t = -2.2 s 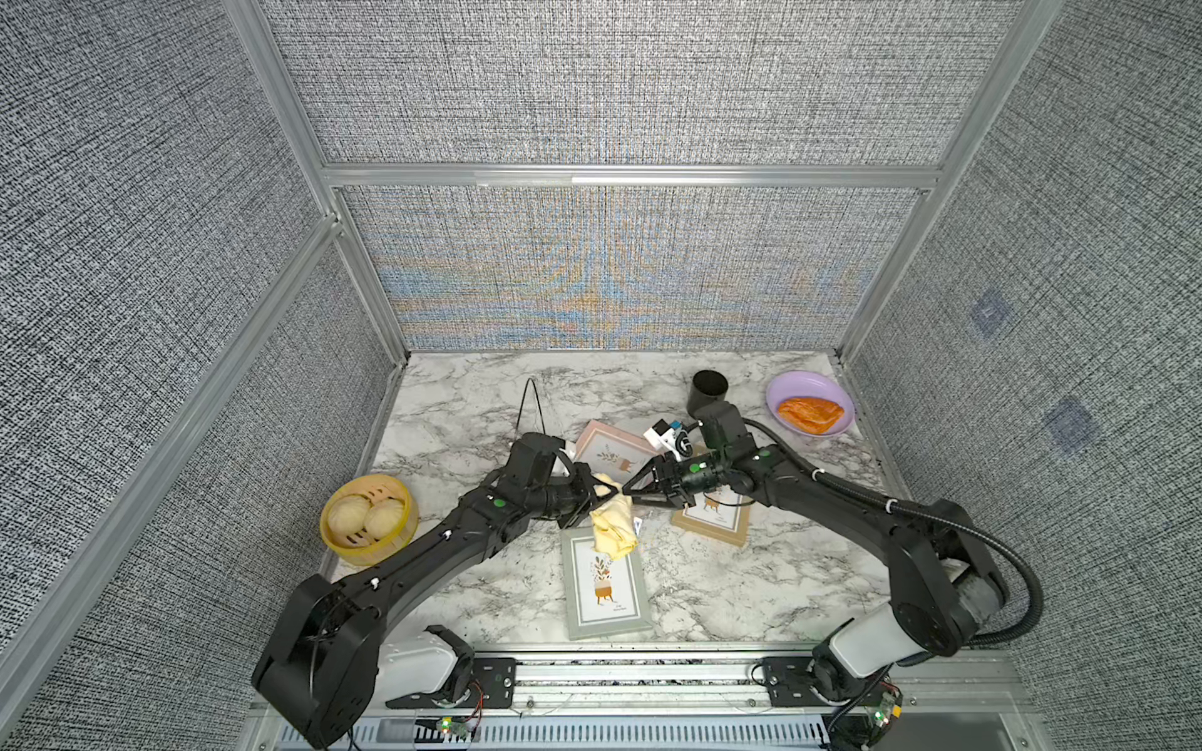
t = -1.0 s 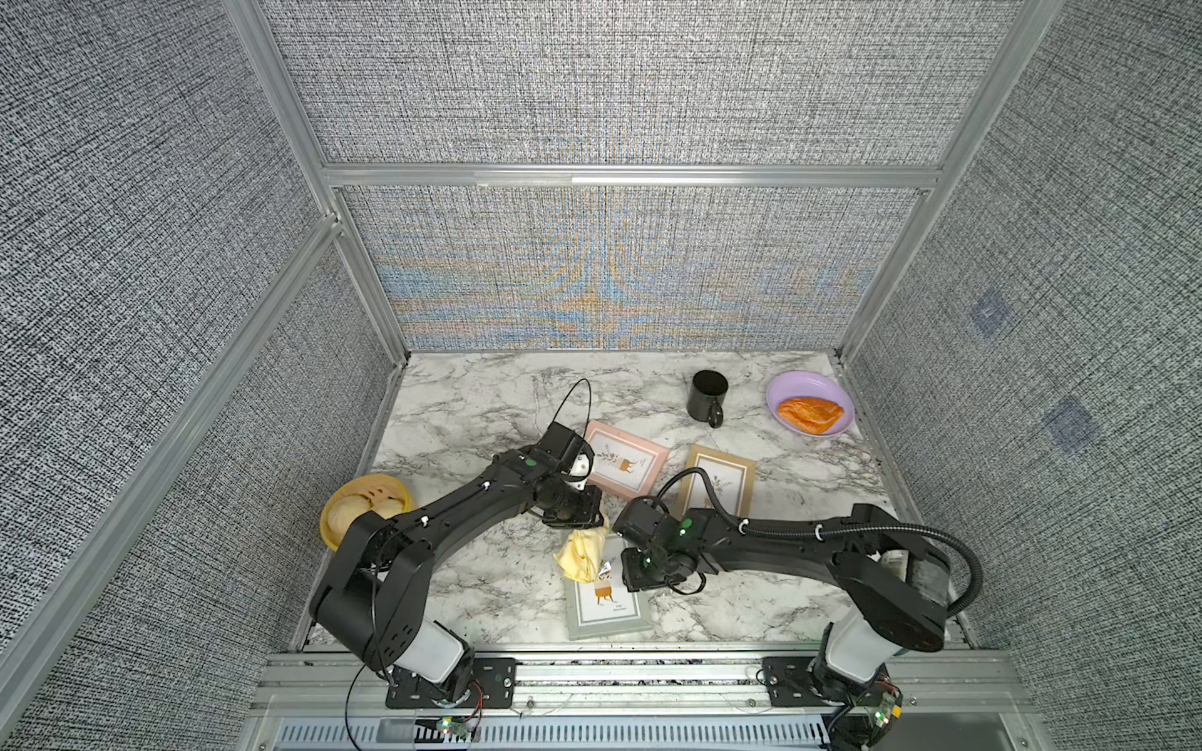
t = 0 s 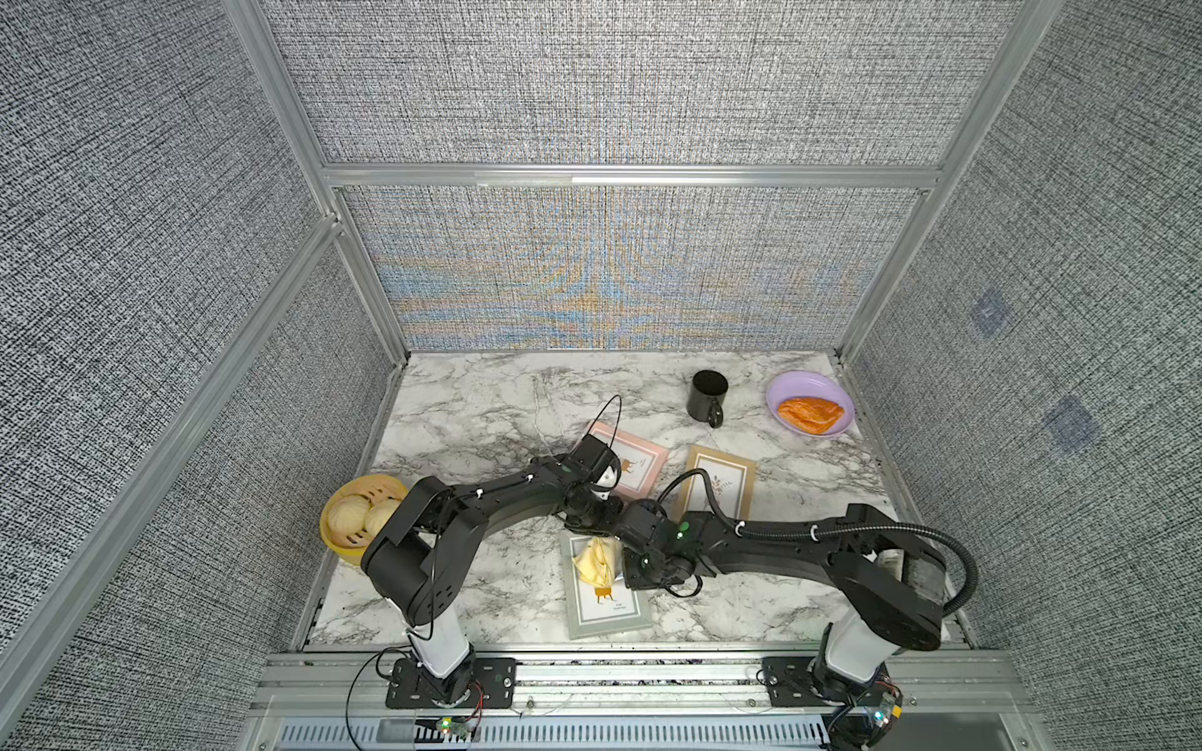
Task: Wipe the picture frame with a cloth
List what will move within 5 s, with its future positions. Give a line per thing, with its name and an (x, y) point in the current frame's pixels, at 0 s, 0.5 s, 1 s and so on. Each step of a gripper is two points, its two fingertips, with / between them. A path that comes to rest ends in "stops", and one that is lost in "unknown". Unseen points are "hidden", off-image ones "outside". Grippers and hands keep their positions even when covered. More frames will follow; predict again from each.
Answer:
yellow cloth: (597, 559) (586, 561) (604, 561) (583, 555) (580, 548) (581, 549) (563, 580) (563, 590) (565, 569) (552, 618) (563, 611)
robot's left gripper: (613, 531)/(616, 531) (598, 531)/(600, 532) (629, 531)/(631, 531) (588, 523)/(590, 523) (624, 520)/(627, 521) (580, 507)/(582, 507) (577, 533)/(579, 533) (574, 572)/(576, 572) (576, 519)/(579, 519) (567, 579)/(570, 580) (579, 568)/(581, 568)

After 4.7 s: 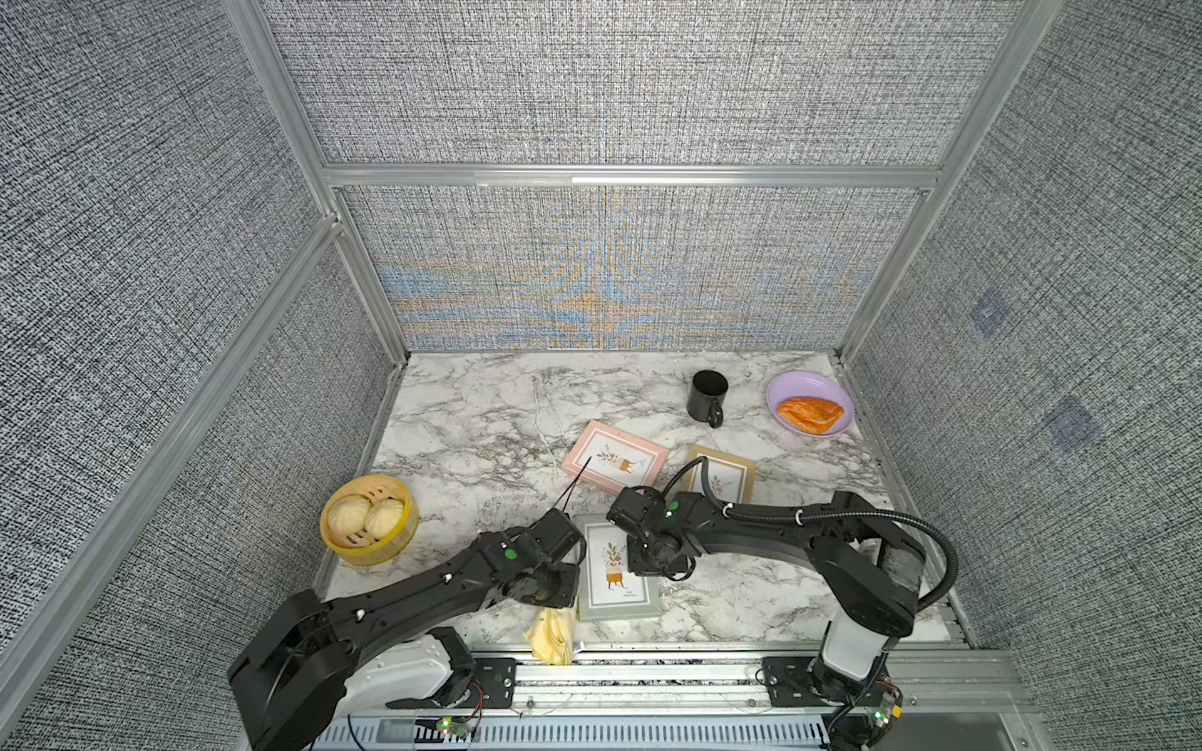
yellow cloth: (550, 635) (572, 596) (574, 596) (564, 624) (583, 602) (603, 629) (591, 620) (583, 596) (588, 593) (588, 594) (584, 582)
robot's left gripper: (567, 591)/(569, 591) (587, 567)/(590, 568) (592, 529)/(594, 529) (573, 587)/(575, 587) (590, 545)/(592, 545) (602, 580)/(605, 580) (572, 580)/(574, 580) (579, 545)/(581, 545) (579, 542)/(581, 542) (581, 576)/(583, 575) (572, 531)/(574, 531)
robot's right gripper: (645, 570)/(656, 570) (645, 569)/(656, 569) (645, 569)/(656, 569) (645, 570)/(656, 570) (644, 570)/(655, 570) (644, 571)/(655, 572) (642, 570)/(653, 571) (631, 542)/(649, 546) (628, 523)/(639, 525) stops

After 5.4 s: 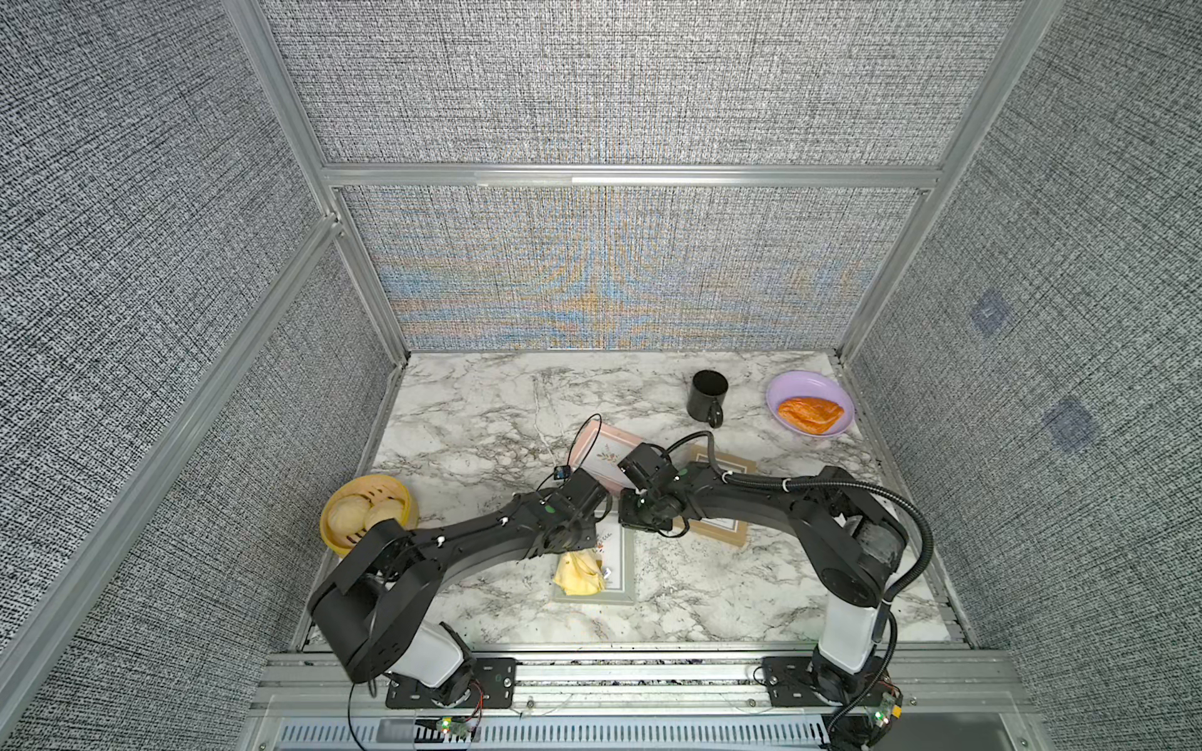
yellow cloth: (580, 573) (577, 562) (573, 552) (545, 608) (569, 625) (586, 627) (569, 629) (596, 626) (566, 627) (583, 625) (571, 624)
robot's left gripper: (575, 532)/(577, 532) (559, 551)/(561, 551) (568, 514)/(570, 514) (546, 566)/(548, 566) (575, 580)/(577, 580) (605, 579)/(607, 579) (559, 582)/(561, 582) (608, 579)/(610, 579) (556, 580)/(559, 580) (590, 577)/(592, 577) (564, 578)/(566, 578)

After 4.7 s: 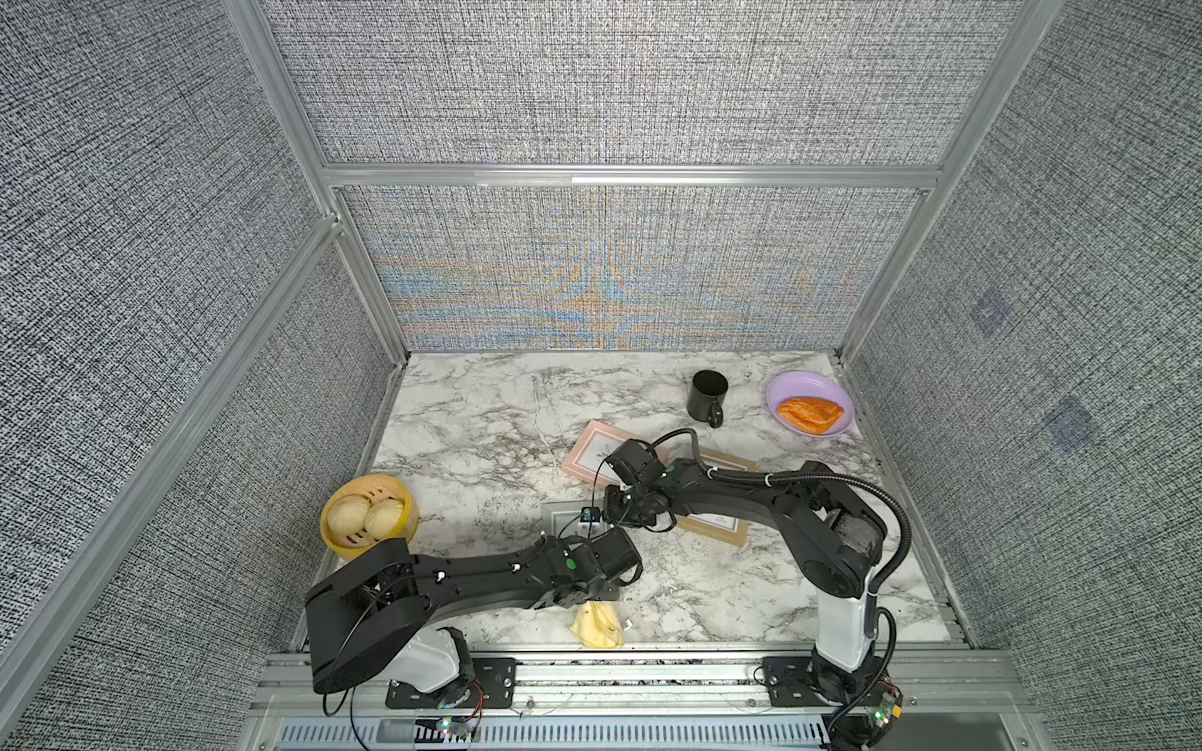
yellow cloth: (597, 623) (552, 621) (573, 600) (571, 579) (583, 566) (575, 562) (562, 584) (556, 597) (563, 582) (562, 559) (546, 540)
robot's left gripper: (600, 578)/(602, 578) (547, 576)/(549, 576) (579, 558)/(581, 558) (567, 537)/(569, 537) (589, 532)/(591, 532) (571, 529)/(573, 529) (585, 560)/(587, 560) (552, 567)/(555, 567) (581, 538)/(583, 538) (545, 524)/(547, 524) (551, 497)/(553, 497)

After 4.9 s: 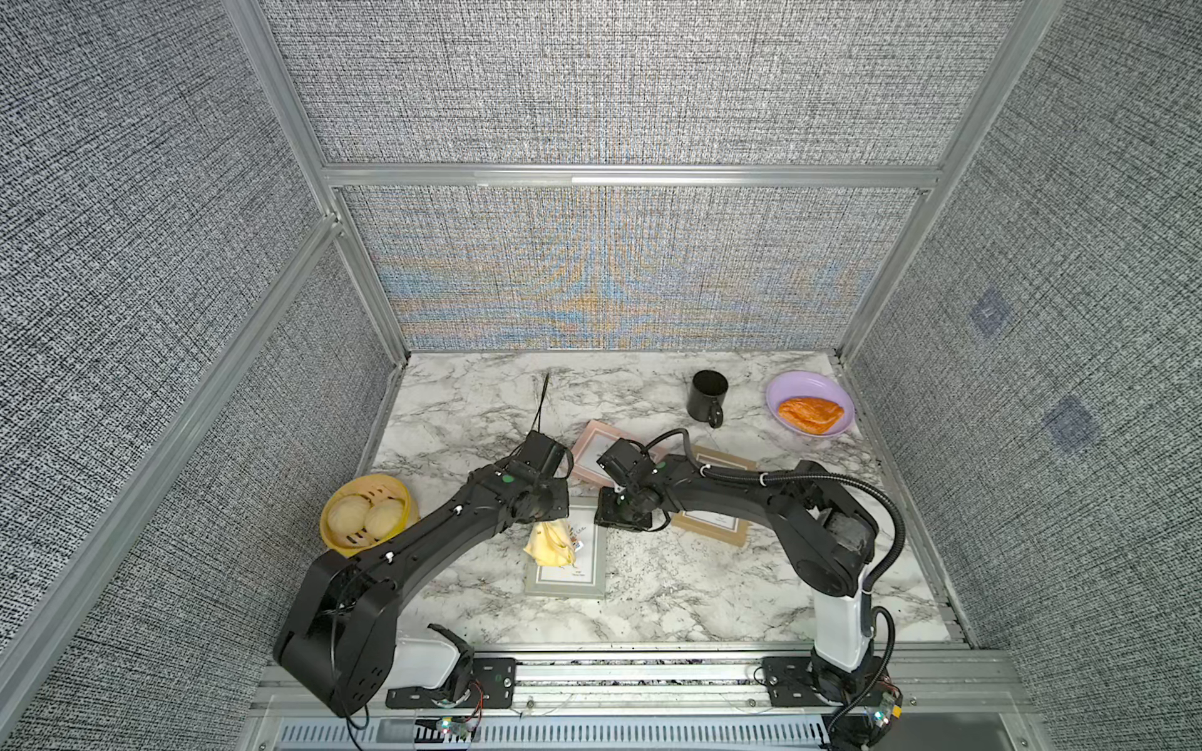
yellow cloth: (550, 543) (528, 528) (516, 522) (507, 518) (508, 519) (518, 524) (521, 526) (523, 527) (530, 526) (541, 526) (548, 523)
gray-green picture frame: (567, 546) (575, 552) (540, 553) (510, 554) (498, 554) stops
pink picture frame: (614, 460) (614, 460) (614, 460) (614, 460) (614, 460) (614, 463) (616, 468) (624, 482) (631, 494) stops
robot's left gripper: (552, 503)/(554, 503) (525, 487)/(528, 487) (508, 480)/(510, 480) (501, 480)/(503, 479) (500, 481)/(502, 481) (515, 488)/(517, 487) (518, 493)/(520, 492) (522, 492)/(524, 491) (526, 492)/(528, 491) (547, 492)/(550, 492) (552, 489)/(553, 489)
robot's right gripper: (597, 522)/(616, 525) (595, 551)/(620, 553) (555, 556)/(577, 559) (531, 553)/(556, 557) (537, 534)/(565, 538) (586, 484)/(619, 477) (603, 496)/(637, 486) (586, 522)/(620, 512) (610, 484)/(644, 481) (640, 469)/(665, 468) (649, 493)/(664, 493)

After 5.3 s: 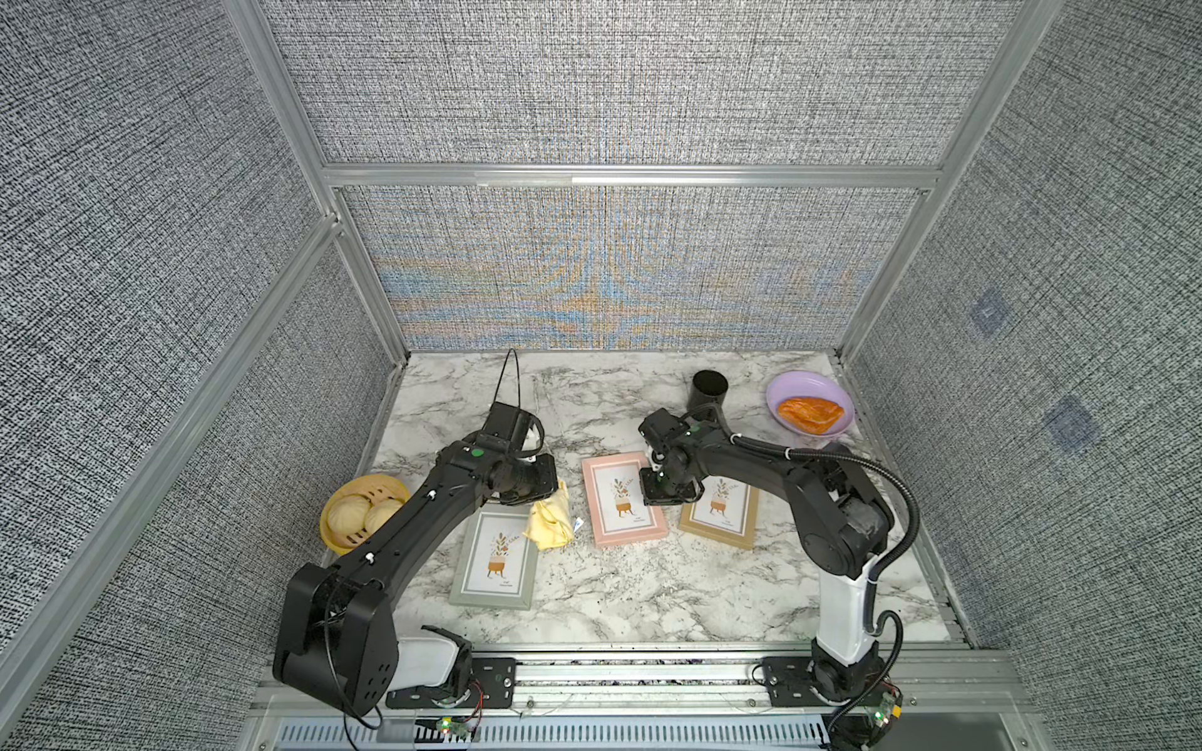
yellow cloth: (550, 520) (562, 520) (591, 516) (616, 516) (613, 515) (599, 516) (605, 524) (616, 524) (595, 522) stops
pink picture frame: (624, 498) (616, 540) (612, 559) (604, 556) (600, 552) (603, 552) (608, 552) stops
robot's left gripper: (553, 486)/(556, 485) (562, 488)/(563, 487) (603, 477)/(605, 477) (633, 487)/(635, 487) (623, 483)/(625, 483) (607, 484)/(609, 485) (620, 493)/(622, 494) (628, 492)/(630, 493) (602, 493)/(604, 494) (637, 494)/(639, 495) (597, 492)/(599, 493)
robot's right gripper: (646, 502)/(655, 502) (636, 548)/(646, 547) (635, 567)/(656, 567) (622, 558)/(638, 558) (627, 558)/(639, 559) (631, 557)/(642, 557) (637, 559)/(647, 559) (641, 560)/(651, 561) stops

